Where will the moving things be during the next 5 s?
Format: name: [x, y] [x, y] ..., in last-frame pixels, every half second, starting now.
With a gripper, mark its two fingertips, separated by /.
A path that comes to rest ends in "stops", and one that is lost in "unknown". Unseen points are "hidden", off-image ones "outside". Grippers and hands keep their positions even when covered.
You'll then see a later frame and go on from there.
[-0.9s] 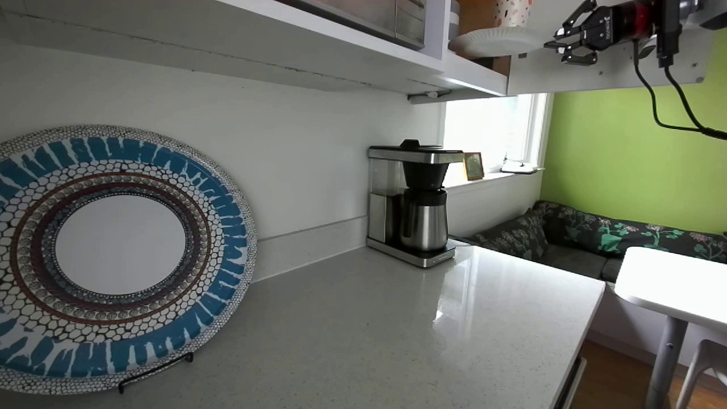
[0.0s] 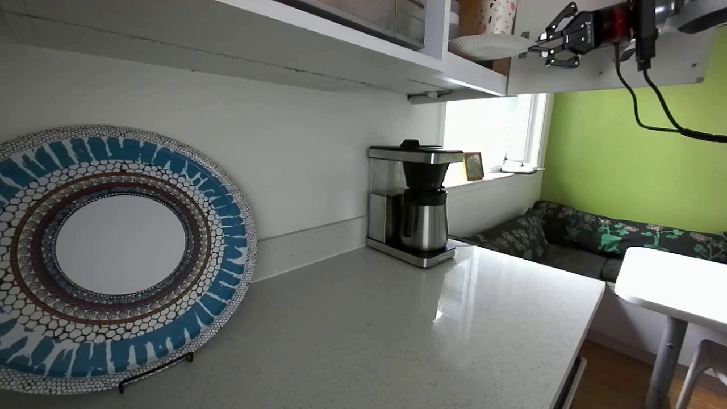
white paper plate: [492, 47] [488, 47] [485, 47] [481, 49] [476, 51] stops
polka dot paper cup: [498, 17] [492, 18] [486, 20] [481, 21] [477, 25] [472, 28] stops
gripper: [526, 53]/[526, 50] [519, 53]/[519, 51] [514, 54]/[513, 51] [510, 55]/[509, 53] [504, 59]/[504, 57] [500, 60]/[500, 57] [497, 62]/[496, 59] [494, 60]/[494, 58] [492, 61]/[492, 58] [494, 71]/[490, 47] [502, 72]/[495, 32]

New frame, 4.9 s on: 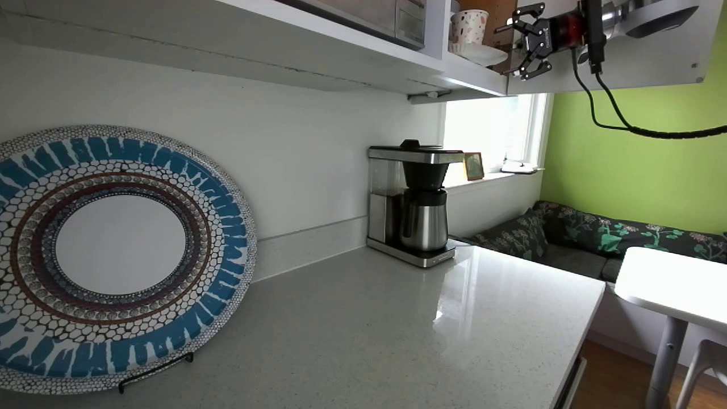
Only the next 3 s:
gripper: [500, 73]/[494, 35] [508, 64]/[503, 24] [534, 57]/[526, 15] [570, 48]/[560, 6] [612, 23]/outside outside outside

